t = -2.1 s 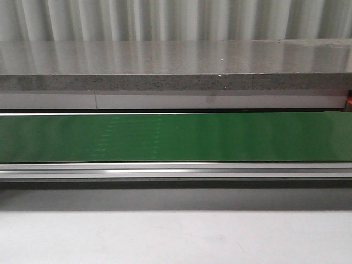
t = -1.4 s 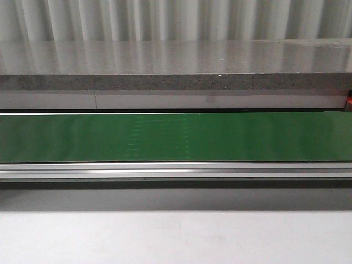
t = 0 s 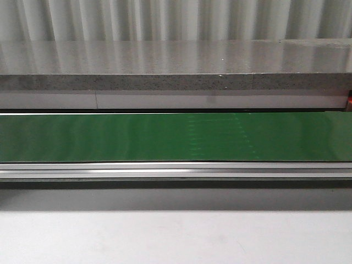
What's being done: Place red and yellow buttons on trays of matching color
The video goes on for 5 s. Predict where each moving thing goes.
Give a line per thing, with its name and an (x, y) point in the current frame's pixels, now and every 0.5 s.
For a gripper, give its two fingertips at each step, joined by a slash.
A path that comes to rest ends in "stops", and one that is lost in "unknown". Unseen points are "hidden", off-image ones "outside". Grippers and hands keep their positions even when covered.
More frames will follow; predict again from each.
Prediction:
yellow mushroom push button: hidden hidden hidden hidden hidden hidden hidden (26, 113) (44, 113) (67, 113) (89, 113)

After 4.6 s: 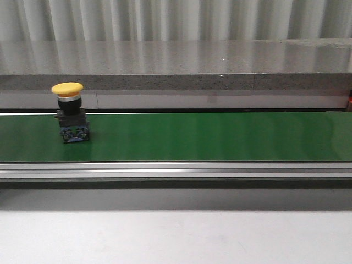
yellow mushroom push button: (71, 113) (93, 112) (114, 112) (136, 112) (160, 112) (182, 112) (205, 111) (228, 111) hidden hidden hidden
red mushroom push button: hidden hidden hidden hidden (4, 117) (17, 112) (37, 111) (58, 111) (80, 111) (101, 111) (124, 111)
robot's right gripper: outside outside outside outside outside outside (250, 46)/(293, 46) (205, 93)/(243, 89) (219, 99)/(239, 97) (317, 25)/(342, 28) outside

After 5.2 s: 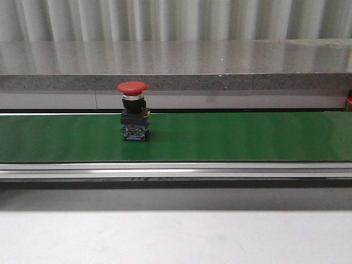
red mushroom push button: (134, 111) (156, 111) (177, 111) (199, 110) (222, 110) (245, 110) (269, 109) (291, 109) (312, 108) (320, 106) hidden
robot's right gripper: outside outside outside outside outside outside outside (335, 69)/outside (301, 98)/(326, 100) (311, 91)/(332, 93) outside

